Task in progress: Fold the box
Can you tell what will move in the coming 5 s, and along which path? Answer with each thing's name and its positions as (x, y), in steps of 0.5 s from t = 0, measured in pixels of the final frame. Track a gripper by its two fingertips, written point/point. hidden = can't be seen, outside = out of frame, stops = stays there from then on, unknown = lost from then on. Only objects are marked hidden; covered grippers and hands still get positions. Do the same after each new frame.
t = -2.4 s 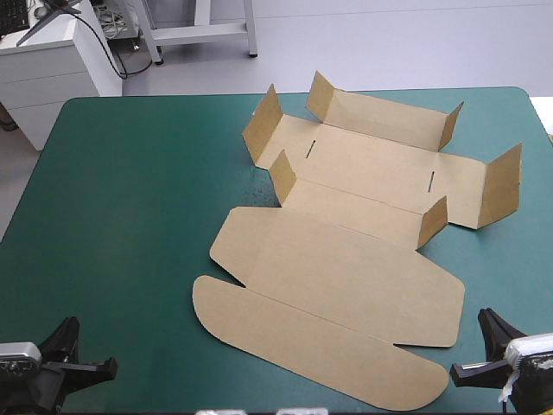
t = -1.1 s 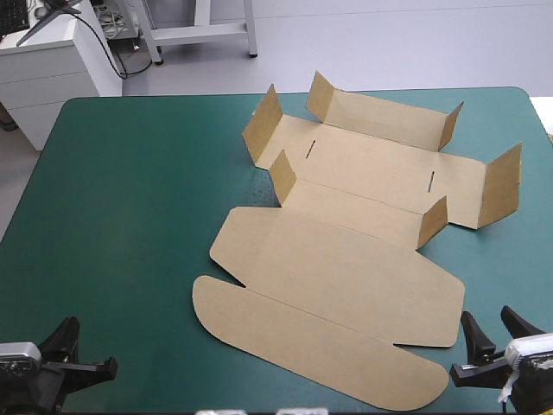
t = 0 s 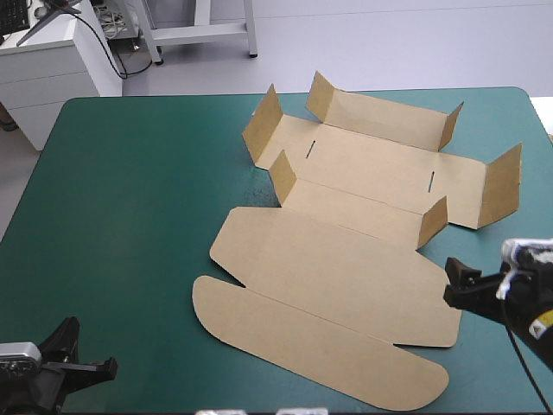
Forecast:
brown cardboard box: (353, 244) (353, 244) (353, 244) (353, 244) (333, 245) (301, 249) (276, 271) (269, 265) (274, 258) (273, 248) (273, 248)
right gripper: (449, 259)/(504, 263) (424, 224)/(473, 229) (418, 211)/(463, 219) (423, 219)/(443, 223) (404, 215)/(409, 216) (362, 200)/(368, 199) (307, 198)/(310, 194) (277, 198)/(278, 193) (272, 193)/(273, 188) (274, 184)/(274, 179) (273, 192)/(275, 159)

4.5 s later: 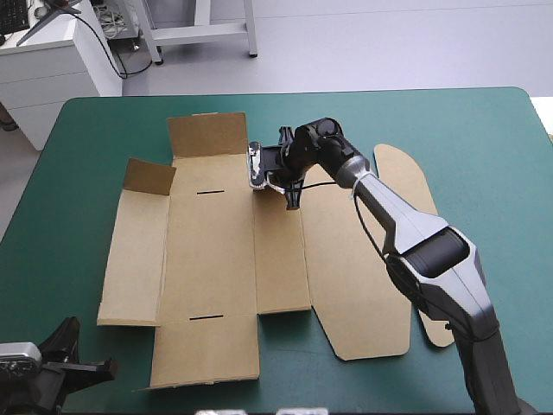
left gripper: (68, 318)/(75, 318) (68, 318)/(75, 318) (67, 319)/(76, 318) (66, 319)/(77, 317) (54, 303)/(79, 300) (34, 275)/(80, 270) (52, 212)/(94, 216) (100, 211)/(109, 228) (129, 255)/(119, 265) (136, 261)/(126, 268) (139, 256)/(132, 262)
right gripper: (274, 184)/(274, 179) (273, 192)/(275, 159) (290, 174)/(301, 152) (307, 156)/(328, 144) (338, 160)/(367, 153) (377, 179)/(414, 173) (419, 222)/(464, 219) (441, 278)/(476, 275) (450, 300)/(462, 298) (450, 305)/(458, 303) (449, 308)/(457, 306)

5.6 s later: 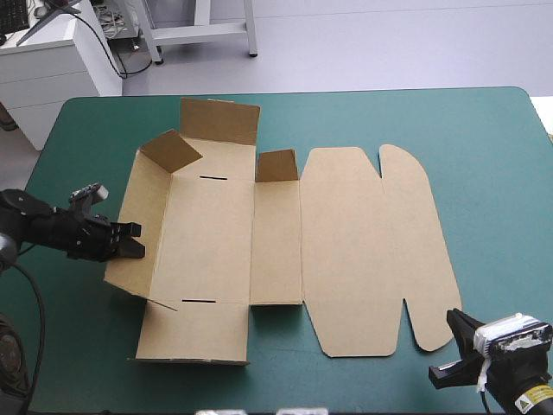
brown cardboard box: (276, 239) (294, 248) (292, 267) (297, 271) (303, 275) (309, 281) (316, 287) stops
left gripper: (143, 251)/(138, 256) (164, 207)/(159, 208) (188, 186)/(185, 182) (210, 175)/(208, 169) (227, 177)/(226, 171) (242, 185)/(241, 180) (257, 193)/(257, 188) stops
right gripper: (448, 311)/(455, 310) (448, 311)/(455, 310) (448, 311)/(455, 310) (448, 311)/(455, 310) (448, 311)/(455, 310) (448, 311)/(455, 310) (448, 311)/(455, 310) (445, 265)/(453, 263) (441, 215)/(451, 213) (437, 165)/(449, 162) (428, 150)/(436, 149)

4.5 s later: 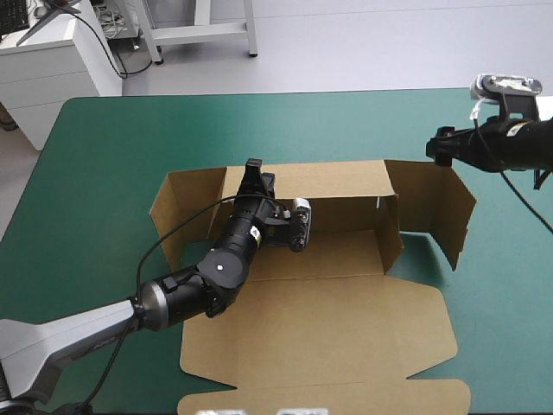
brown cardboard box: (316, 287) (316, 287) (315, 287) (312, 288) (310, 289) (310, 290) (310, 290) (310, 290) (306, 290) stops
left gripper: (258, 194)/(258, 188) (258, 194)/(258, 188) (258, 194)/(258, 188) (258, 194)/(258, 188) (258, 194)/(258, 188) (258, 194)/(258, 188) (258, 194)/(258, 188) (258, 194)/(258, 188) (258, 196)/(257, 185) (257, 200)/(255, 180) (261, 208)/(258, 181)
right gripper: (436, 162)/(449, 159) (428, 150)/(436, 150) (433, 169)/(436, 166) (430, 193)/(433, 189) (413, 213)/(414, 208) (393, 227)/(394, 222) (378, 238)/(379, 233) (353, 244)/(355, 239) (351, 239)/(358, 235) (361, 229)/(374, 225) (370, 218)/(384, 215)

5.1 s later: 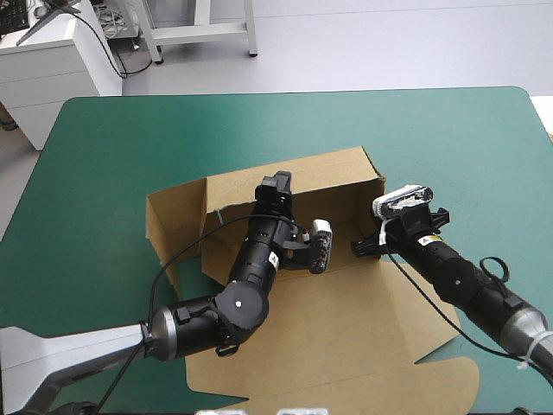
brown cardboard box: (310, 288) (313, 264) (308, 258) (302, 263) (297, 267) (300, 275) (305, 282) (309, 290) stops
left gripper: (265, 212)/(263, 186) (267, 228)/(264, 204) (227, 215)/(224, 201) (164, 185)/(162, 186) (102, 154)/(101, 171) (92, 164)/(92, 185) (88, 179)/(91, 203) (86, 194)/(91, 221) stops
right gripper: (373, 214)/(383, 213) (374, 194)/(382, 192) (372, 188)/(380, 187) (368, 190)/(376, 188) (364, 191)/(371, 189) (367, 199)/(374, 197) (372, 208)/(378, 207) (376, 216)/(382, 215) (367, 208)/(379, 206) (356, 183)/(399, 177) (379, 185)/(425, 181)

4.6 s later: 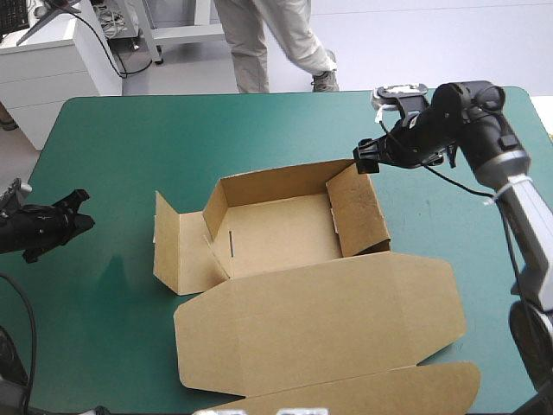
brown cardboard box: (311, 290) (311, 290) (311, 290) (311, 290) (310, 290) (311, 284) (307, 258) (304, 242) (304, 237) (305, 232) (315, 232)
left gripper: (87, 195)/(94, 222) (87, 195)/(94, 222) (87, 195)/(94, 222) (87, 195)/(94, 222) (87, 195)/(94, 222) (88, 196)/(94, 222) (92, 199)/(97, 224) (112, 200)/(117, 221) (141, 200)/(144, 213) (171, 199)/(172, 205) (179, 177)/(179, 183)
right gripper: (360, 173)/(406, 168) (386, 189)/(432, 186) (372, 204)/(416, 199) (357, 218)/(400, 212) (356, 225)/(383, 220) (370, 205)/(378, 203) (387, 180)/(394, 178) (391, 167)/(399, 166) (386, 161)/(393, 160) (380, 156)/(388, 154) (385, 156)/(393, 155)

